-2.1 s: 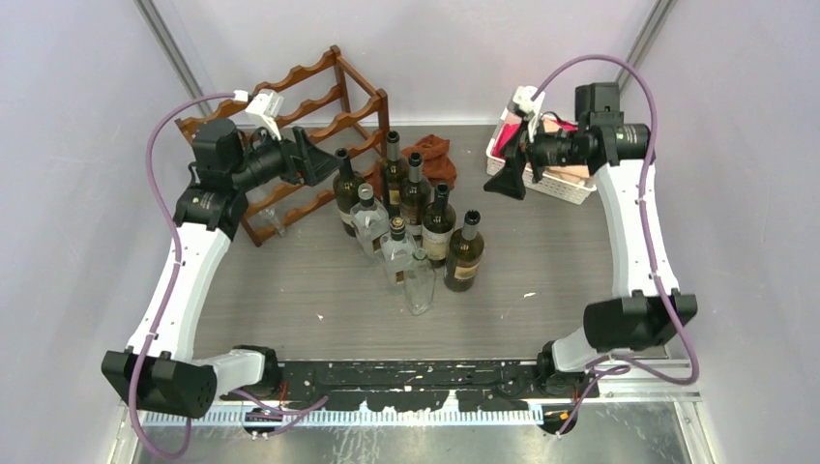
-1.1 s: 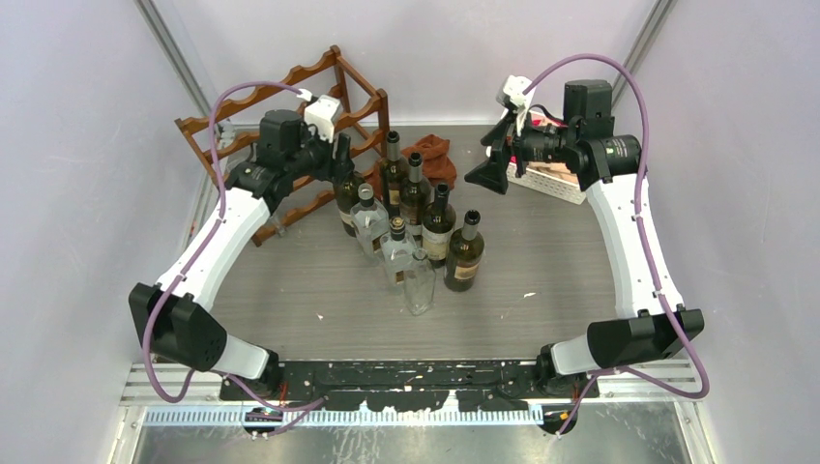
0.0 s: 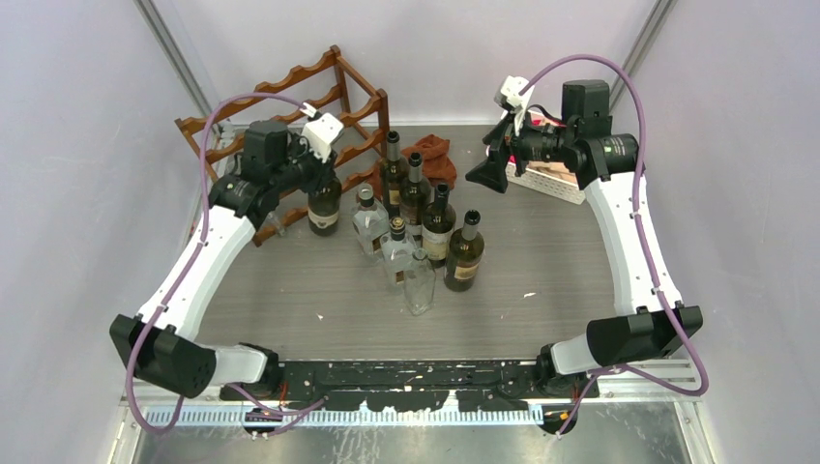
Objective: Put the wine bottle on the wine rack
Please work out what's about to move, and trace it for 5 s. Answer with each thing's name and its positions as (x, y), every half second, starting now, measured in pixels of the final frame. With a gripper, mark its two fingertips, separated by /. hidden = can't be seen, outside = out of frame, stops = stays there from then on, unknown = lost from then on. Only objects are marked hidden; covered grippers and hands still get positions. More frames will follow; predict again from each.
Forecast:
robot's left gripper: (325, 165)/(333, 172) (321, 179)/(329, 188) (323, 178)/(330, 188) (328, 178)/(334, 188) (334, 186)/(338, 197) (334, 192)/(338, 203) (335, 203)/(337, 214) (333, 206)/(335, 217) (332, 212)/(334, 223) (330, 219)/(332, 229) (327, 219)/(329, 229)

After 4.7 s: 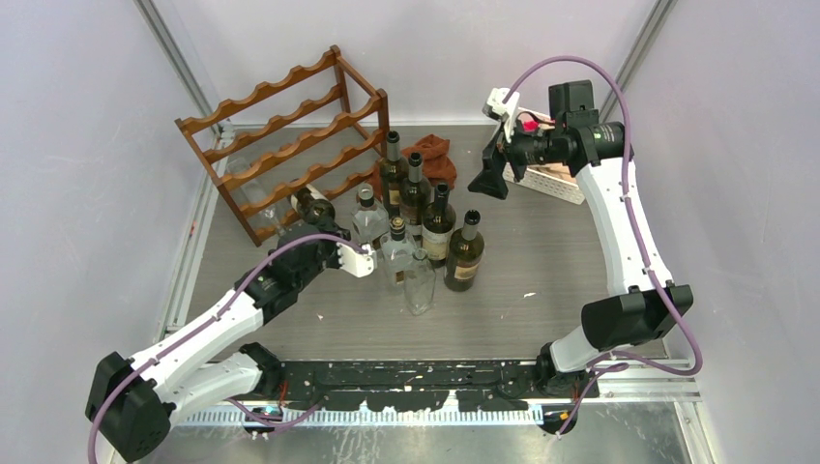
robot's left gripper: (329, 220)/(331, 230) (322, 217)/(324, 226) (321, 219)/(324, 228) (315, 223)/(319, 232) (318, 222)/(321, 232) (315, 236)/(320, 248) (315, 238)/(320, 251) (304, 234)/(317, 252) (274, 207)/(310, 220) (299, 248)/(312, 241) (318, 247)/(335, 235)

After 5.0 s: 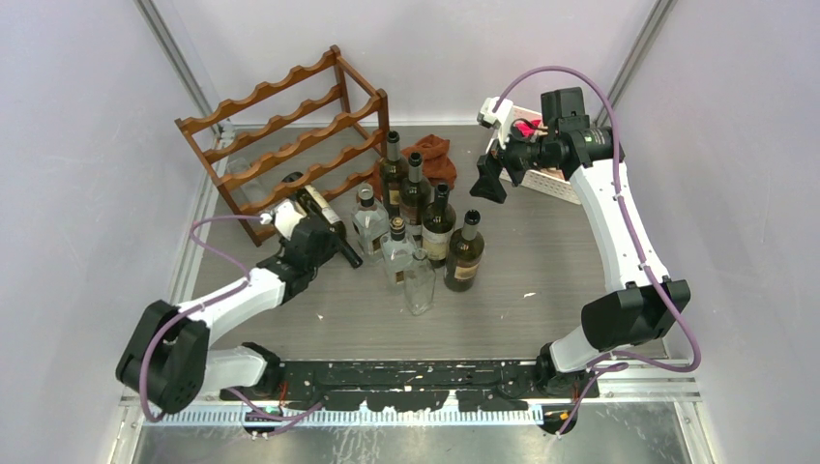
dark wine bottle with white label: (320, 214) (314, 209) (308, 204) (300, 195) (298, 190) stops
robot's left gripper: (319, 247)/(335, 236) (331, 252)/(344, 242) (328, 242)/(335, 237) (313, 221)/(320, 215) (306, 208)/(320, 196) (311, 211)/(328, 199) (313, 219)/(331, 210) (314, 224)/(331, 216) (308, 223)/(327, 213) (308, 199)/(329, 189) (320, 184)/(346, 201)
robot's right gripper: (470, 192)/(486, 160) (471, 191)/(487, 159) (471, 191)/(487, 159) (472, 191)/(488, 159) (473, 192)/(489, 160) (473, 192)/(488, 160) (472, 193)/(487, 162) (472, 194)/(487, 163) (472, 194)/(487, 163) (469, 183)/(484, 150) (444, 194)/(452, 151)

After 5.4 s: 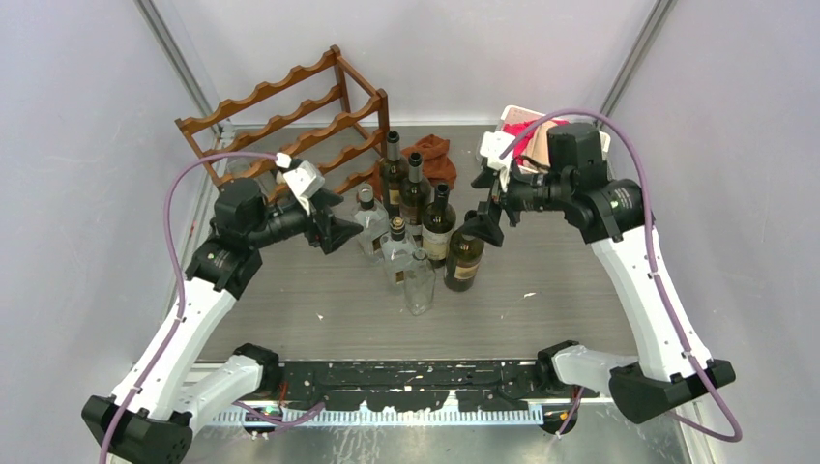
olive wine bottle with tan label: (465, 255) (465, 255) (490, 231) (484, 177) (481, 160) stops
olive wine bottle with cream label: (438, 229) (438, 229) (438, 229) (438, 229) (438, 229) (438, 229) (438, 229) (438, 229) (438, 229) (452, 221) (479, 204)
clear square bottle with silver cap: (372, 224) (372, 224) (372, 224) (372, 224) (372, 224) (372, 224) (372, 224) (372, 224) (372, 223) (369, 215) (365, 199)
robot's left gripper: (344, 199)/(362, 225) (352, 198)/(369, 221) (350, 197)/(368, 220) (350, 197)/(368, 220) (347, 195)/(366, 217) (347, 195)/(366, 217) (349, 193)/(367, 214) (354, 184)/(370, 203) (364, 181)/(376, 197) (373, 183)/(378, 191) (368, 166)/(375, 174)
robot's right gripper: (460, 227)/(472, 185) (464, 231)/(475, 209) (490, 209)/(499, 198) (488, 146)/(498, 139) (487, 124)/(497, 118) (475, 131)/(488, 121) (481, 136)/(507, 108) (463, 202)/(474, 167) (435, 201)/(440, 175) (432, 196)/(434, 183) (470, 177)/(475, 165)

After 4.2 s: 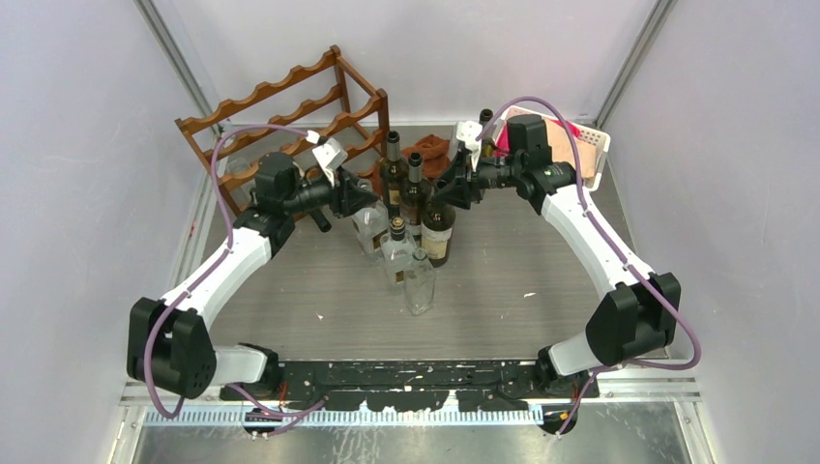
olive wine bottle with cream label: (438, 229) (465, 213) (491, 197) (504, 186) (506, 179) stops
clear square bottle with silver cap: (372, 223) (367, 208) (363, 192) (359, 184) stops
clear square bottle with black and gold cap: (400, 255) (400, 255) (400, 255) (400, 255) (400, 255) (400, 255) (400, 255) (400, 255) (400, 255) (416, 252) (445, 237)
clear unlabelled glass bottle: (419, 285) (419, 285) (419, 285) (419, 285) (419, 285) (419, 285) (419, 285) (419, 285) (419, 285) (458, 266) (513, 241)
robot's left gripper: (371, 186)/(377, 195) (371, 180)/(377, 188) (365, 156)/(371, 163) (353, 138)/(360, 145) (349, 129)/(362, 141) (342, 123)/(361, 140) (338, 153)/(354, 178) (389, 210)/(396, 241) (404, 226)/(409, 245) (413, 226)/(415, 235) (463, 199)/(466, 207)
robot's right gripper: (432, 198)/(434, 182) (444, 191)/(447, 178) (490, 166)/(497, 156) (508, 142)/(517, 133) (505, 145)/(519, 132) (508, 147)/(534, 122) (463, 233)/(468, 192) (431, 267)/(426, 227) (412, 268)/(410, 249) (436, 249)/(437, 235) (521, 205)/(530, 196)

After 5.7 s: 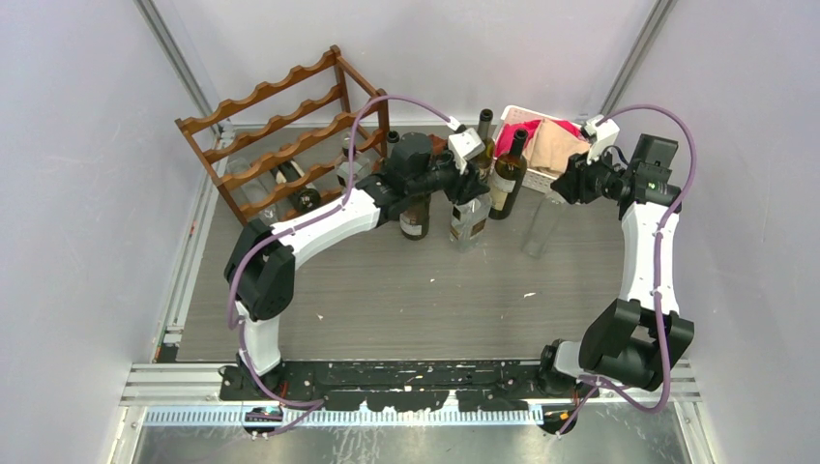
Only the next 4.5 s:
robot's left gripper: (482, 174)/(490, 187) (482, 147)/(499, 168) (393, 128)/(421, 143) (280, 155)/(316, 161) (234, 167)/(271, 166) (221, 173)/(258, 168) (211, 174)/(249, 164) (212, 178)/(249, 167) stops
robot's right gripper: (552, 185)/(564, 178) (549, 172)/(579, 155) (516, 141)/(545, 108) (388, 239)/(394, 201) (326, 240)/(340, 214) (312, 224)/(331, 203) (312, 226)/(326, 212) stops

